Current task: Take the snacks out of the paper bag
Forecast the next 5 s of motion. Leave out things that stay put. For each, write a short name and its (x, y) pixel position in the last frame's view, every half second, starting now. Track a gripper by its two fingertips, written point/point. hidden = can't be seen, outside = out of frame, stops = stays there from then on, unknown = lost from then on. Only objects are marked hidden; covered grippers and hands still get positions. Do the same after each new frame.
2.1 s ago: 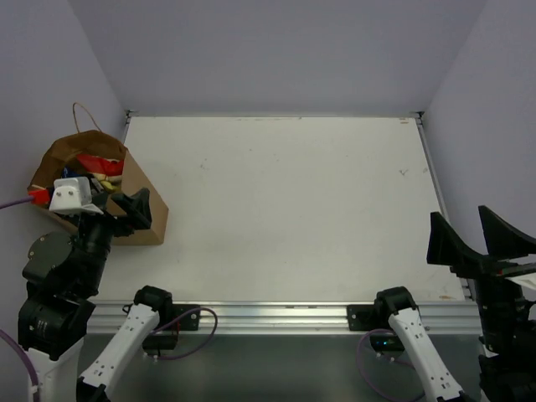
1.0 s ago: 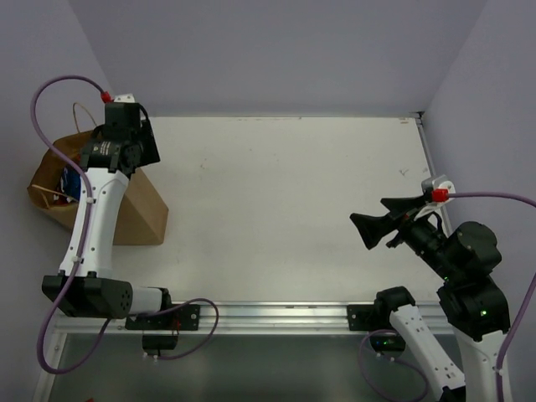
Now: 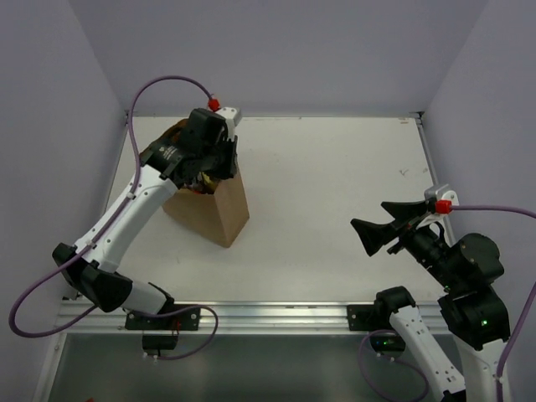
brown paper bag: (201, 184) (206, 184) (206, 184) (206, 184) (207, 182) (214, 168) (214, 167) (214, 167) (214, 166) (215, 166) (222, 168)
blue Doritos bag: hidden (188, 165) (188, 165) (188, 165) (190, 161) (208, 145) (210, 143) (210, 143) (211, 142) (217, 144) (234, 155)
red Doritos bag: (186, 184) (186, 183) (184, 182) (184, 182) (184, 178) (189, 159) (189, 157) (189, 157) (189, 154) (194, 150) (211, 147)
red and yellow snack bag: (210, 169) (218, 164) (219, 163) (219, 163) (219, 160) (232, 148) (234, 147) (234, 147) (233, 146) (234, 154) (236, 181)
tan snack pouch: hidden (183, 188) (180, 187) (180, 187) (179, 182) (183, 160) (183, 157) (183, 157) (182, 155) (188, 150) (206, 145)
brown snack bar 1: (201, 179) (205, 176) (205, 174) (205, 174) (206, 172) (216, 160) (217, 158) (217, 158) (217, 158) (217, 160) (221, 170)
brown snack bar 2: hidden (200, 179) (200, 179) (200, 179) (200, 176) (209, 162) (210, 161) (210, 161) (210, 160) (211, 161) (217, 168)
robot's left gripper: (236, 171)/(236, 171) (213, 139)/(244, 136) (141, 162)/(174, 146) (136, 170)/(162, 157) (156, 161)/(156, 161) (178, 126)/(178, 126) (142, 106)/(178, 101) (153, 154)/(183, 143) (173, 160)/(179, 157) (178, 149)/(178, 149) (198, 133)/(198, 133)
robot's right gripper: (353, 218)/(382, 201) (353, 218)/(382, 201) (352, 220)/(380, 203) (353, 223)/(382, 205) (355, 224)/(384, 207) (355, 224)/(384, 206) (356, 223)/(385, 206) (355, 222)/(384, 205) (355, 222)/(384, 205) (348, 222)/(375, 203) (332, 214)/(355, 195)

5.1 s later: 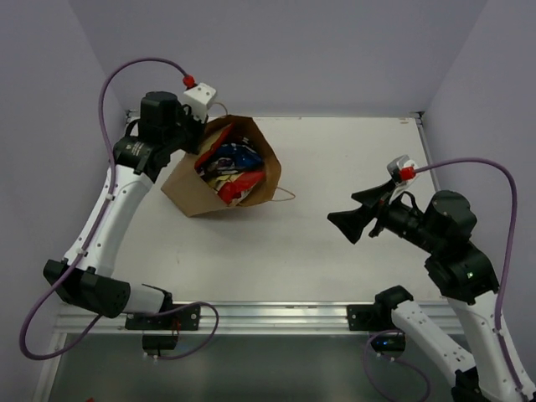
brown paper bag: (223, 168) (233, 188) (230, 193) stops
blue Doritos bag: (236, 157) (249, 175) (245, 178) hidden hidden (249, 181) (250, 183) (250, 183) (250, 183) hidden hidden
red Doritos bag: (214, 147) (226, 169) (224, 178) stops
red and yellow snack bag: (236, 185) (241, 207) (235, 214) stops
tan snack pouch: (209, 144) (223, 164) (223, 169) stops
brown snack bar 1: (221, 172) (234, 188) (231, 193) (231, 193) (235, 191) (269, 174) (315, 165) (302, 200) (299, 208) stops
brown snack bar 2: (218, 169) (229, 184) hidden hidden hidden (234, 193) (235, 193) (235, 193) (235, 194) (237, 194) (252, 192)
brown and purple snack bar: (211, 170) (223, 185) hidden hidden hidden hidden (224, 190) (224, 190) (224, 190) hidden hidden
robot's left gripper: (204, 134)/(204, 134) (221, 162)/(221, 162) stops
robot's right gripper: (328, 213)/(350, 194) (265, 213)/(282, 191) (234, 206)/(245, 184) (221, 204)/(232, 182) (224, 189)/(225, 188) (266, 190)/(266, 189) (322, 155)/(323, 155) (302, 175)/(321, 170) (254, 204)/(265, 182) (244, 208)/(251, 193) (248, 193)/(248, 192)

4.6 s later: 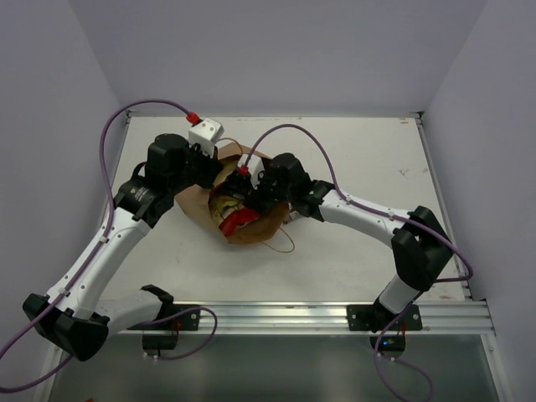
brown snack bar 2: (237, 194) (258, 191) (312, 200) (360, 219) hidden (360, 219) hidden hidden hidden (360, 219) (360, 219)
brown and purple snack bar: hidden (221, 189) (221, 188) (220, 188) (220, 189) hidden hidden hidden hidden (284, 189) (312, 203)
robot's left gripper: (222, 166)/(222, 166) (220, 165)/(220, 165) (217, 160)/(217, 160) (219, 161)/(219, 161) (220, 163)/(220, 163) (221, 165)/(221, 165) (221, 164)/(221, 164) (218, 167)/(218, 167) (216, 168)/(216, 168) (212, 166)/(212, 166) (211, 165)/(211, 165)
robot's right gripper: (244, 203)/(249, 193) (256, 191)/(257, 190) (346, 175)/(346, 175) (340, 193)/(361, 196) (268, 191)/(284, 177) (217, 203)/(233, 194) (199, 189)/(217, 184) (201, 188)/(205, 187) (218, 190)/(219, 189) (285, 180)/(285, 180) (335, 207)/(336, 207)

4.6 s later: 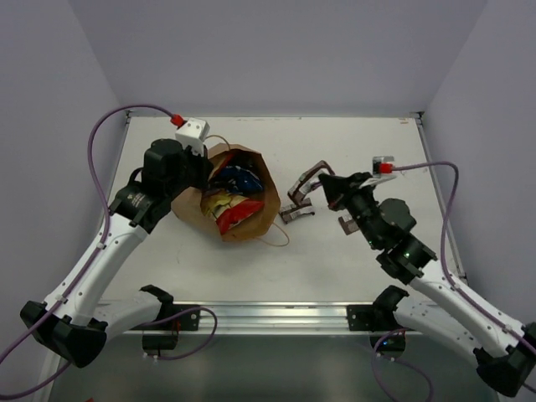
tan snack pouch: (215, 166) (216, 166) (216, 167) (218, 170) (216, 175) (215, 177) stops
brown and purple snack bar: (309, 182) (312, 209) (316, 235) (317, 243) stops
brown snack bar 3: hidden hidden hidden hidden hidden hidden (228, 192) (232, 197) (230, 197) (232, 194) (282, 200)
robot's left gripper: (211, 165)/(211, 165) (212, 165)/(212, 165) (214, 166)/(214, 166) (217, 168)/(217, 168) (218, 171)/(218, 171) (217, 172)/(217, 172) (214, 175)/(214, 175) (213, 179)/(213, 179) (215, 180)/(215, 180) (215, 181)/(215, 181) (207, 178)/(207, 178)
robot's right gripper: (320, 175)/(321, 175) (324, 219)/(331, 220) (270, 191)/(285, 180) (232, 197)/(239, 180) (225, 190)/(232, 175) (226, 185)/(226, 185) (242, 186)/(242, 186) (250, 218)/(259, 202) (238, 210)/(247, 196) (244, 199)/(244, 199) (292, 190)/(293, 189)

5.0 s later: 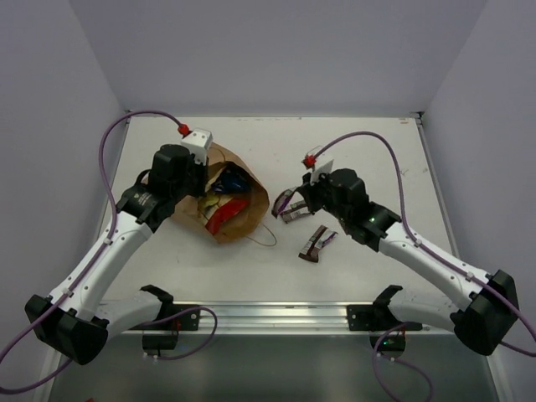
brown paper bag: (219, 194) (217, 194) (216, 194) (216, 195) (214, 196) (214, 196) (210, 197) stops
blue Doritos bag: (232, 182) (232, 181) (231, 181) (228, 181) (226, 182) (231, 182) (280, 188) (303, 167) (286, 170) stops
brown snack bar 3: (286, 200) hidden hidden (324, 199) (324, 199) hidden (324, 199) (324, 199) (324, 199) (324, 199) hidden
robot's left gripper: (207, 178)/(207, 178) (209, 178)/(209, 178) (209, 177)/(209, 177) (209, 176)/(209, 176) (207, 177)/(207, 177) (205, 175)/(205, 175) (200, 174)/(200, 174) (193, 177)/(193, 177) (197, 177)/(197, 177) stops
robot's right gripper: (299, 188)/(299, 188) (327, 188)/(344, 189) (253, 194)/(267, 177) (229, 190)/(243, 171) (232, 179)/(232, 178) (242, 174)/(242, 174) (294, 163)/(295, 162) (303, 143)/(303, 143) (300, 155)/(306, 156) (284, 158)/(304, 149) (237, 211)/(251, 190)

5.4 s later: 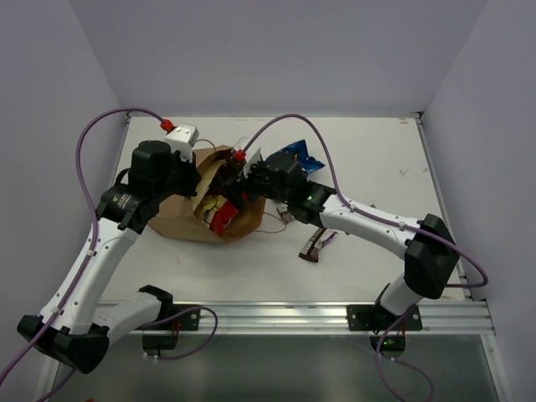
red Doritos bag: (220, 179) (219, 179) (220, 178) (221, 178) (230, 176) (282, 164) (334, 153) (331, 154) (364, 170) stops
red and yellow snack bag: (219, 214) (226, 213) (229, 211) (230, 210) (230, 210) (229, 207) (227, 204) (217, 207) (219, 207) stops
robot's right gripper: (222, 193)/(238, 172) (221, 183)/(239, 166) (224, 177)/(243, 159) (221, 169)/(232, 157) (224, 170)/(225, 170) (262, 157)/(262, 156) (342, 134)/(342, 134) (342, 129)/(342, 129) (365, 162)/(375, 167) (316, 154)/(340, 156) (260, 184)/(282, 187)

